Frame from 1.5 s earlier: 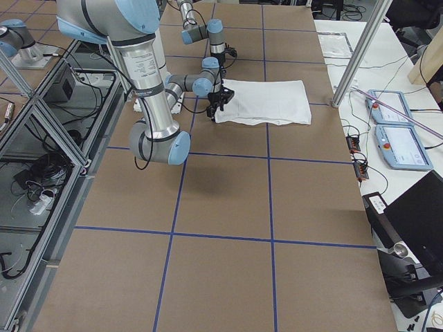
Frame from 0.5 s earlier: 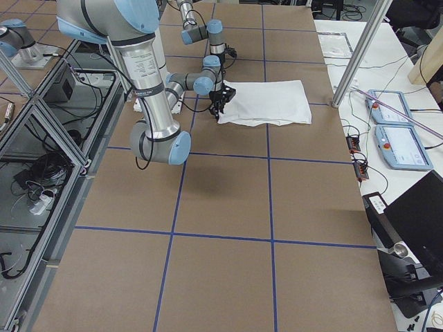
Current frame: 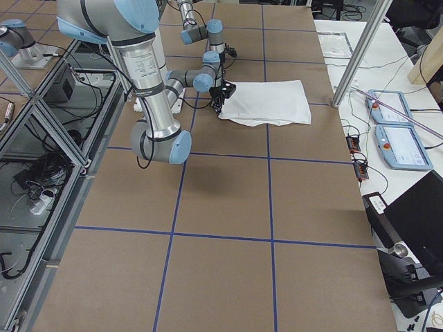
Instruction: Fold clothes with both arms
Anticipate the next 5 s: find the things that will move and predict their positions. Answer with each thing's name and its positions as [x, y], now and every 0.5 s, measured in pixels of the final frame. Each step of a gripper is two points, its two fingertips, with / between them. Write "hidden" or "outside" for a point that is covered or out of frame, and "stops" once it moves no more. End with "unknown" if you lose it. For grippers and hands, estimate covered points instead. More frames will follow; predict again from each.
white cloth: [264, 102] [254, 100] [243, 98] [241, 97] [242, 96] [246, 96] [249, 96] [253, 96] stops
robot's left gripper: [221, 84]/[221, 84] [219, 82]/[220, 82] [202, 73]/[202, 73] [197, 59]/[197, 59] [216, 54]/[216, 54] [237, 59]/[238, 59] [251, 63]/[251, 64] [253, 68]/[254, 68] [256, 68]/[257, 68] [265, 59]/[272, 61] [269, 50]/[276, 54]
robot's right gripper: [220, 112]/[219, 113] [220, 106]/[219, 106] [205, 95]/[204, 95] [200, 83]/[199, 83] [222, 78]/[221, 79] [244, 85]/[243, 86] [256, 87]/[256, 88] [270, 92]/[269, 93] [271, 91]/[270, 94] [274, 85]/[267, 96] [277, 86]/[271, 98]

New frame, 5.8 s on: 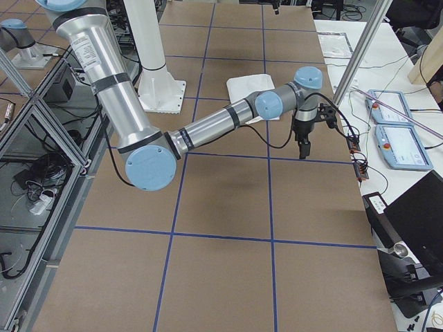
robot's left gripper: [277, 12]/[277, 19] outside outside outside outside stops
robot's right gripper: [297, 134]/[300, 150] [285, 180]/[294, 202] [262, 204]/[270, 230] [238, 215]/[240, 241] [232, 220]/[231, 247] [231, 221]/[230, 247] [234, 217]/[232, 242] [239, 215]/[236, 240] stops

